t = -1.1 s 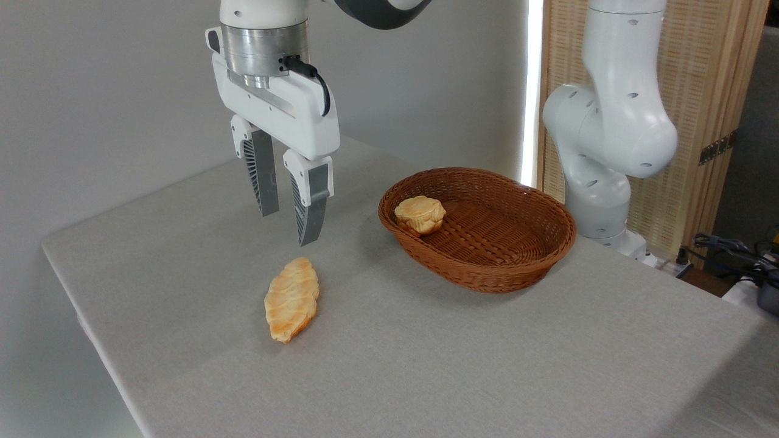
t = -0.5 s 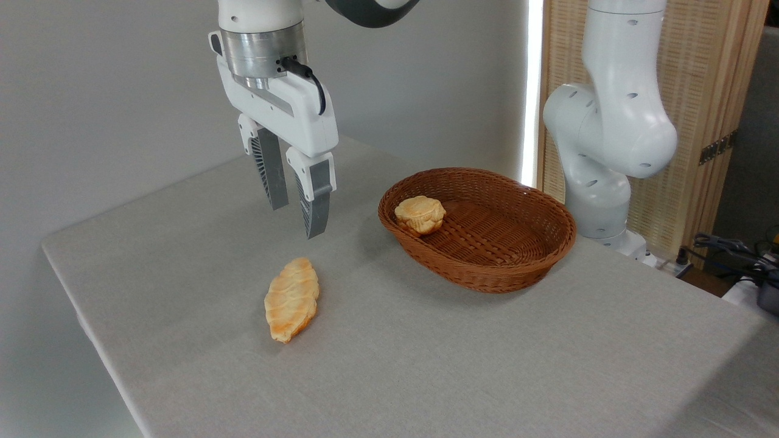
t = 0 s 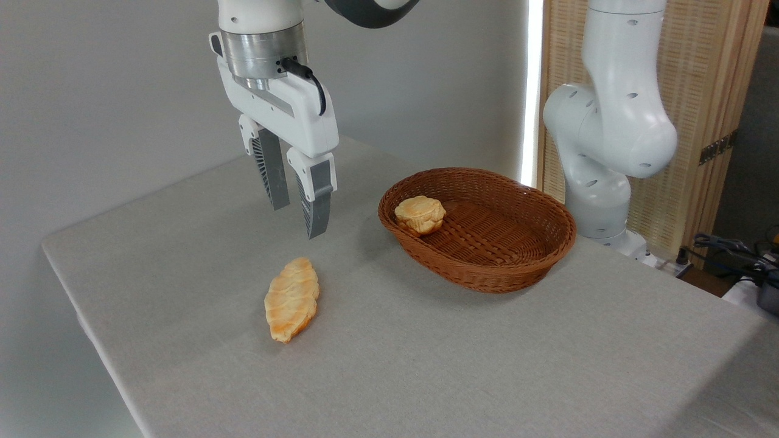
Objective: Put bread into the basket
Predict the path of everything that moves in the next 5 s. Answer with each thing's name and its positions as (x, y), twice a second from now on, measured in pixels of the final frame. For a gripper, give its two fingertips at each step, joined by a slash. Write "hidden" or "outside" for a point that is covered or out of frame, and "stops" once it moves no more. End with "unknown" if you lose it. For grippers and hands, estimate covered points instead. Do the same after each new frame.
long flat golden bread: (292, 299) (292, 299) (292, 299) (292, 299) (292, 299) (293, 300) (294, 298) (296, 297) (297, 296) (291, 259) (339, 210)
robot gripper: (280, 207)/(315, 236) (285, 205)/(324, 230) (275, 228)/(319, 247) (262, 257)/(309, 271) (263, 283)/(310, 293) (270, 291)/(319, 302) (276, 292)/(319, 303) (279, 289)/(314, 300) (282, 287)/(308, 297) (279, 248)/(305, 260) (328, 200)/(350, 214)

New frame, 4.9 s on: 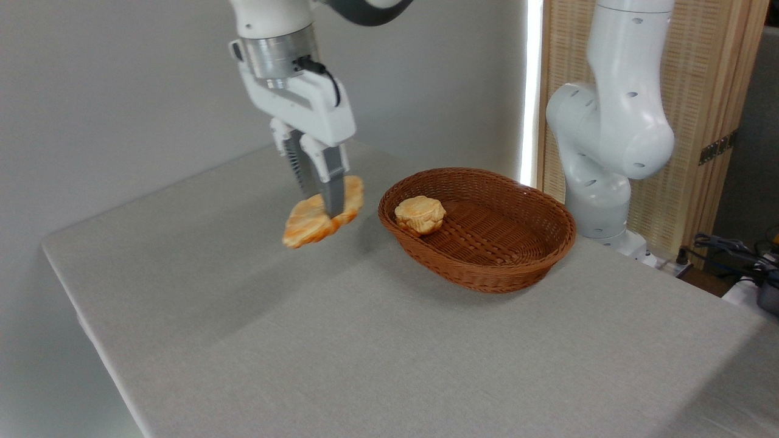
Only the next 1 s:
long flat golden bread: (323, 213) (403, 201) (433, 222)
robot gripper: (312, 202)/(335, 217) (392, 191)/(413, 206) (426, 211)/(446, 226)

